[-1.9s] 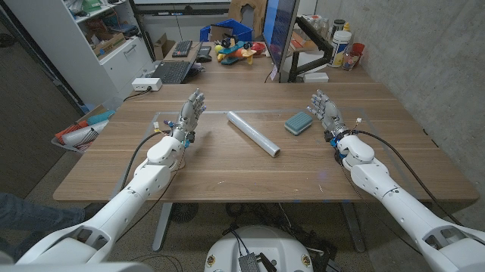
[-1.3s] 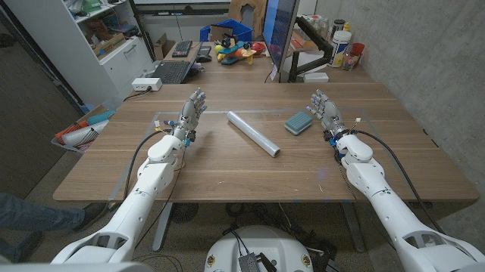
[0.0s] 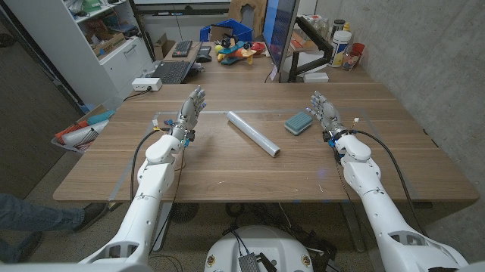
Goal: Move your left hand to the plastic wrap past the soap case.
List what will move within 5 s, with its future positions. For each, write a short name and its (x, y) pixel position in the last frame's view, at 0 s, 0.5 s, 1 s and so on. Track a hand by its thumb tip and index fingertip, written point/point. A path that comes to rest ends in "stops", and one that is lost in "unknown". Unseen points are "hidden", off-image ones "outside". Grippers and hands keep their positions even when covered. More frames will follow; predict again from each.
left robot hand: (197, 89)/(200, 86) (199, 87)/(202, 84) (201, 85)/(203, 82) (204, 83)/(206, 81) (207, 81)/(207, 80) (209, 80)/(209, 81) (213, 81)/(212, 81) (217, 81)/(214, 81) (221, 82)/(216, 81) (225, 83)/(219, 81) (228, 84)/(222, 82)

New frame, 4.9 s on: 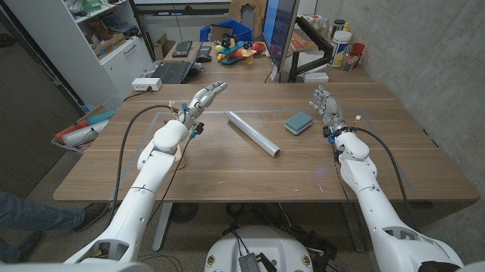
left robot hand: (227, 84)/(221, 82) (230, 85)/(225, 82) (234, 88)/(228, 84) (237, 90)/(231, 86) (241, 92)/(234, 87) (243, 95)/(237, 89) (246, 97)/(239, 91) (250, 100)/(242, 93) (253, 104)/(245, 95) (256, 107)/(247, 96) (258, 111)/(250, 97)

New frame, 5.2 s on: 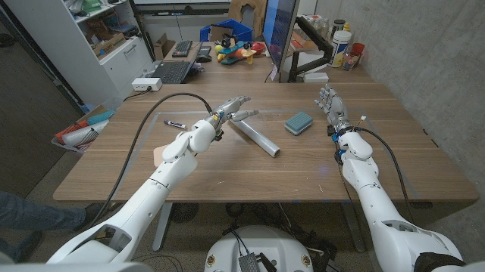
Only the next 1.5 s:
left robot hand: (258, 111)/(251, 98) (259, 116)/(253, 101) (263, 122)/(258, 107) (264, 125)/(260, 110)

